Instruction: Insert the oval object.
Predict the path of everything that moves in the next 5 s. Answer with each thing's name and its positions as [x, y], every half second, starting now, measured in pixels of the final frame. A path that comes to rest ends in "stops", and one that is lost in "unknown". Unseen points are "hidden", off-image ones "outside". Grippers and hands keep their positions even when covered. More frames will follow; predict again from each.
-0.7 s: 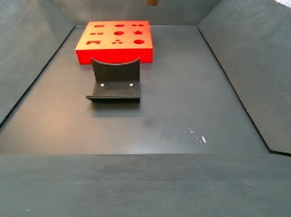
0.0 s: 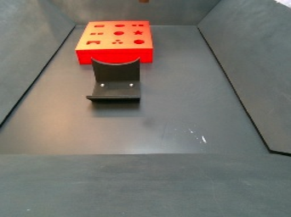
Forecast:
brown oval peg: [144, 1] [138, 1] [131, 1] [122, 2] [118, 5] [118, 7] [116, 8] [113, 9] [115, 10] [117, 11] [118, 12]

